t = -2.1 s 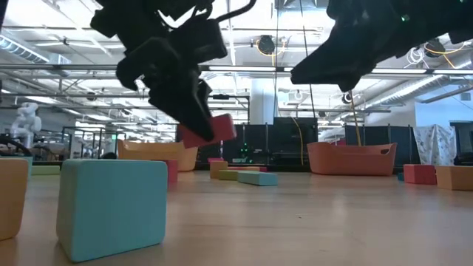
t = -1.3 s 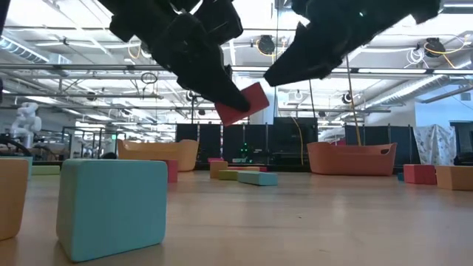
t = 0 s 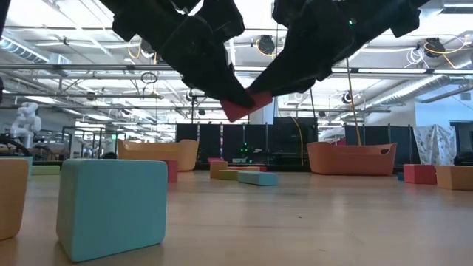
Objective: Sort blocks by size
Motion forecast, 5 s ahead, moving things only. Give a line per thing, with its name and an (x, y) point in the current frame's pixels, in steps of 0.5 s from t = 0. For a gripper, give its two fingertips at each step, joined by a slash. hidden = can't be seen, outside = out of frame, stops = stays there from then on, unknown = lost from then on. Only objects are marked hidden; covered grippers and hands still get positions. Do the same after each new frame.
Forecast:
red rectangular block: (245, 103) (245, 103) (269, 111) (315, 102) (337, 111) (344, 135) hidden hidden hidden hidden hidden
robot's left gripper: (254, 108)/(253, 106) (253, 110)/(251, 107) (237, 119)/(233, 117) (205, 128)/(198, 125) (197, 125)/(189, 120) (192, 122)/(181, 119) (188, 120)/(176, 117) (134, 137)/(97, 135) (93, 119)/(22, 110) (40, 78)/outside (16, 73)/outside
robot's right gripper: (253, 93)/(253, 100) (254, 100)/(254, 104) (280, 116)/(281, 117) (318, 96)/(323, 96) (339, 106)/(344, 104) (341, 138)/(348, 137) (342, 147)/(353, 146) (326, 127)/(335, 129) (319, 117)/(326, 120) (310, 106)/(316, 110) (269, 88)/(276, 94)

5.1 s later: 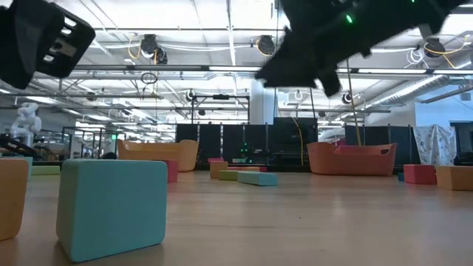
orange rectangular block: (7, 199) (10, 198) (24, 197) (37, 195) (152, 183) (194, 137) (220, 125) (229, 119) (229, 118) (279, 113) (324, 117)
robot's left gripper: (15, 80)/outside (3, 136)/outside (27, 181)/outside (57, 182)/outside (138, 172)/(114, 177) (182, 135)/(166, 135) (205, 126)/(197, 126) (213, 118)/(207, 118) (215, 117)/(208, 115) (206, 91)/(200, 87) (229, 91)/(227, 88)
robot's right gripper: (255, 78)/(262, 84) (218, 46)/(226, 54) (215, 31)/(222, 41) (214, 40)/(221, 52) (227, 65)/(234, 76) (226, 77)/(238, 92) (227, 86)/(237, 102) (219, 109)/(233, 122) (226, 116)/(231, 122) (274, 114)/(281, 116) (316, 110)/(322, 108)

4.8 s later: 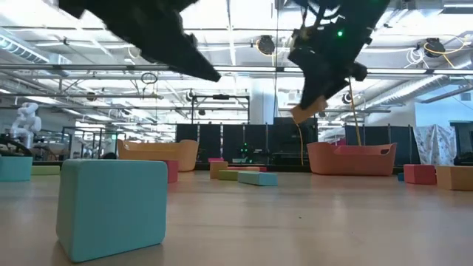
orange rectangular block: (309, 109) (344, 129) (358, 143) hidden hidden hidden hidden hidden hidden hidden hidden
robot's left gripper: (220, 80)/(216, 76) (229, 101)/(229, 99) (226, 107)/(227, 105) (219, 115)/(221, 115) (227, 99)/(230, 100) (227, 99)/(231, 99) (228, 97)/(234, 95) (231, 94)/(234, 95) (228, 100)/(231, 99) (230, 117)/(232, 117) (238, 111)/(240, 111)
robot's right gripper: (304, 108)/(310, 107) (337, 133)/(343, 132) (353, 145)/(360, 144) (350, 144)/(360, 142) (350, 126)/(358, 127) (346, 110)/(349, 115) (344, 109)/(345, 116) (366, 122)/(365, 127) (405, 129)/(404, 136) (468, 146)/(455, 150) (468, 174)/(451, 171)

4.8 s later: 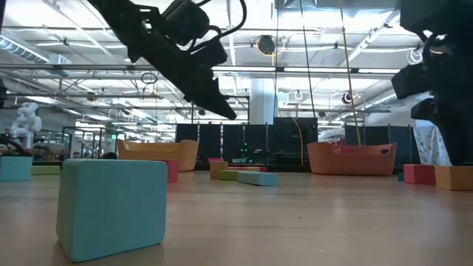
orange cube: (457, 177) (453, 177) (441, 177) (360, 144) (307, 116) (290, 106) (284, 104) (282, 103) (253, 107) (208, 116) (183, 127)
robot's left gripper: (233, 117)/(235, 117) (239, 110)/(241, 109) (250, 100)/(252, 98) (273, 90)/(270, 92) (280, 72)/(271, 88) (290, 84)/(278, 102) (291, 98)/(278, 117) (289, 101)/(282, 112) (256, 108)/(254, 114) (204, 118)/(204, 120) (177, 129)/(179, 131)
robot's right gripper: outside/(460, 169) (463, 172)/(447, 169) (459, 186)/(445, 182) (350, 148)/(348, 149) (300, 111)/(298, 118) (289, 104)/(287, 113) (282, 104)/(279, 113) (282, 103)/(279, 113) (314, 104)/(318, 111) (381, 127)/(386, 129) (398, 148)/(403, 148)

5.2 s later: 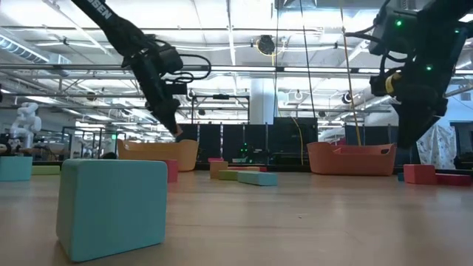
red cube: (420, 174) (420, 174) (420, 174) (418, 174) (397, 166) (334, 117) (300, 68) (292, 47) (290, 39) (289, 36) (288, 33)
robot's left gripper: (172, 131)/(174, 133) (168, 132)/(174, 134) (171, 132)/(177, 134) (177, 132)/(183, 134) (193, 127)/(196, 129) (237, 94)/(240, 95) (259, 58)/(262, 61) (277, 34)/(279, 37) (284, 26)/(290, 31) (287, 23)/(290, 28) (288, 23)/(291, 31)
robot's right gripper: (401, 149)/(406, 149) (420, 153)/(426, 152) (416, 162)/(428, 162) (410, 178)/(422, 177) (396, 174)/(401, 174) (315, 103)/(320, 108) (291, 60)/(294, 69) (284, 32)/(287, 43) (284, 30)/(285, 41) (284, 26)/(285, 37) (281, 24)/(282, 36)

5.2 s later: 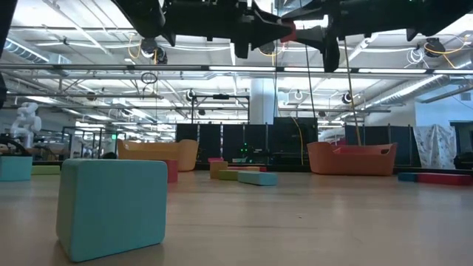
red cube: (287, 32) (265, 59) (242, 87) (203, 96) (175, 117) hidden hidden hidden hidden hidden hidden
orange cube: (219, 170) (219, 170) (219, 170) (219, 170) (219, 170) (216, 170) (211, 170) (210, 170) (209, 170) (205, 163) (200, 152)
robot's left gripper: (288, 22)/(291, 29) (280, 44)/(283, 48) (243, 84)/(245, 87) (202, 85)/(204, 87) (172, 119)/(175, 120) (158, 128)/(166, 129) (167, 119)/(174, 120) (187, 104)/(189, 102) (191, 116)/(190, 115) (189, 125)/(181, 126) (192, 117)/(175, 129)
robot's right gripper: (281, 22)/(282, 34) (281, 28)/(284, 43) (288, 68)/(297, 77) (279, 108)/(287, 114) (240, 135)/(247, 139) (217, 162)/(224, 162) (212, 152)/(219, 153) (206, 156)/(212, 157) (204, 167)/(210, 167) (206, 169)/(209, 169) (191, 127)/(193, 134)

